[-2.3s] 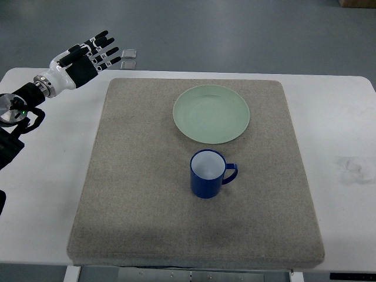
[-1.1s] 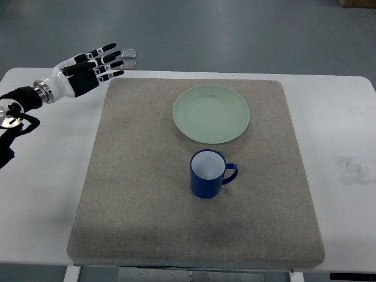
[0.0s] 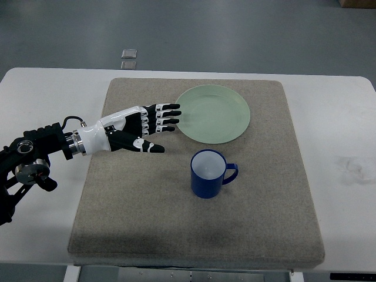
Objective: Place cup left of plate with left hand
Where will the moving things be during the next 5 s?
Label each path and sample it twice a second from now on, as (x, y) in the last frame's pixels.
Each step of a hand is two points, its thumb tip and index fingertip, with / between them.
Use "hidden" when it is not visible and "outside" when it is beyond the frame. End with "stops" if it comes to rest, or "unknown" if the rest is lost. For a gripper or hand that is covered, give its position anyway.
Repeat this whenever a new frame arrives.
blue mug with white interior: (210, 173) (210, 173) (210, 173) (210, 173) (210, 173) (210, 174) (210, 174) (209, 164) (185, 121) (140, 84) (118, 85)
black and white robot hand: (163, 150)/(179, 106) (178, 174)/(195, 130) (194, 186)/(213, 140) (201, 191)/(221, 145) (202, 193)/(222, 147) (207, 192)/(226, 149) (210, 189)/(227, 153) (210, 174)/(225, 144) (188, 131)/(199, 98) (145, 90)/(150, 59) (123, 86)/(124, 60)

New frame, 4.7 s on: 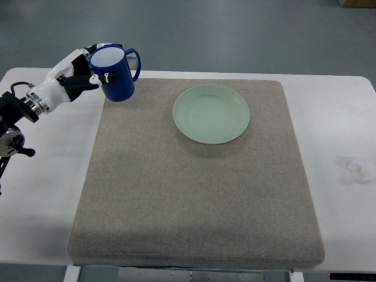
blue mug with white interior: (115, 73) (120, 96) (121, 102) (121, 105) (121, 107) stops
black and white robot hand: (119, 75)/(122, 46) (126, 96)/(127, 71) (128, 102)/(127, 78) (128, 104)/(127, 81) (123, 103)/(121, 75) (117, 100)/(114, 67) (102, 81)/(98, 43) (63, 30)/(55, 0) (31, 45)/(54, 21) (52, 45)/(75, 24) (60, 41)/(83, 19)

